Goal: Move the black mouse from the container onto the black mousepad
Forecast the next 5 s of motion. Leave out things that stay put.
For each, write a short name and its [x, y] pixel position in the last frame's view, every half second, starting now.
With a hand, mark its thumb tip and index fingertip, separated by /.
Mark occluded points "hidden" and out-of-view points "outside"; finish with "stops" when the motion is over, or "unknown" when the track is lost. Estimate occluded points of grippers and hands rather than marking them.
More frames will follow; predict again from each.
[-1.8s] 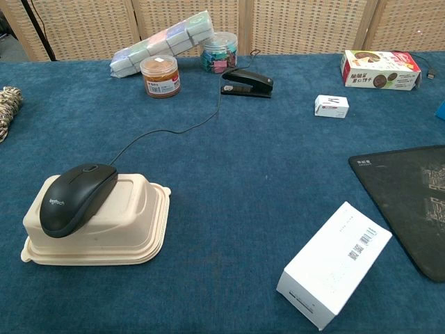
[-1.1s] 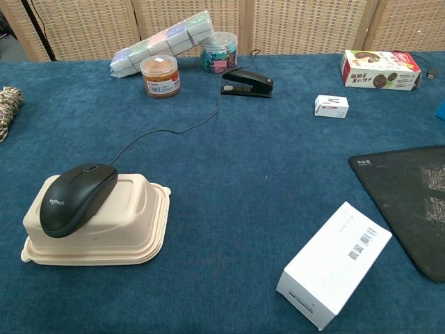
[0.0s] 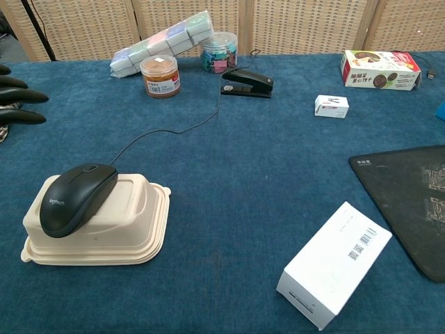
black wired mouse: [78, 200] [78, 200] [78, 200] [76, 201] [79, 182] [110, 147] [176, 132] [243, 140] [269, 149] [270, 159] [272, 167]
left robot hand: [0, 159]/[45, 119] [16, 203]/[115, 164] [38, 209]/[137, 177] [41, 211]/[113, 192] [48, 196]/[105, 178] [83, 165]/[134, 143] [153, 151]/[197, 130] [222, 157]/[264, 138] [248, 165]/[289, 145] [249, 174]/[290, 154] [250, 178]/[308, 144]

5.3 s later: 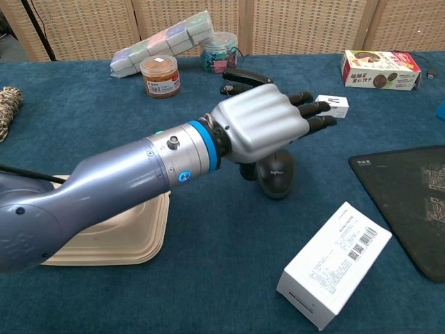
black wired mouse: [275, 173] [275, 173] [275, 173] [275, 173] [275, 173] [275, 173] [275, 173] [275, 173] [286, 170] [301, 165] [301, 164]
left robot hand: [252, 177]/[336, 122] [179, 104]/[247, 15] outside outside outside outside outside outside outside outside outside
right robot hand: outside outside outside outside [329, 154]/[327, 73] [271, 161]/[268, 79] [245, 178]/[240, 101] [239, 184]/[232, 109] [268, 183]/[260, 109] [297, 182]/[291, 111] [295, 183]/[291, 139]

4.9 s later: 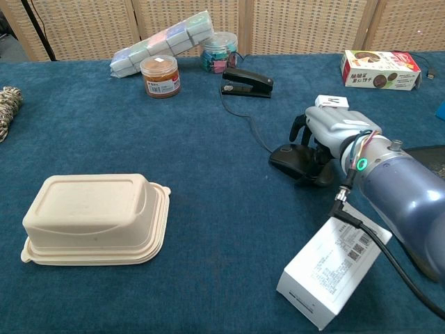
black wired mouse: [302, 165] [296, 159] [328, 125] [426, 106] hidden hidden hidden hidden hidden hidden hidden
right robot hand: [296, 184]/[291, 140] [288, 176]/[287, 138] [318, 142]/[321, 99] [418, 126]/[425, 83] outside outside outside outside outside outside outside

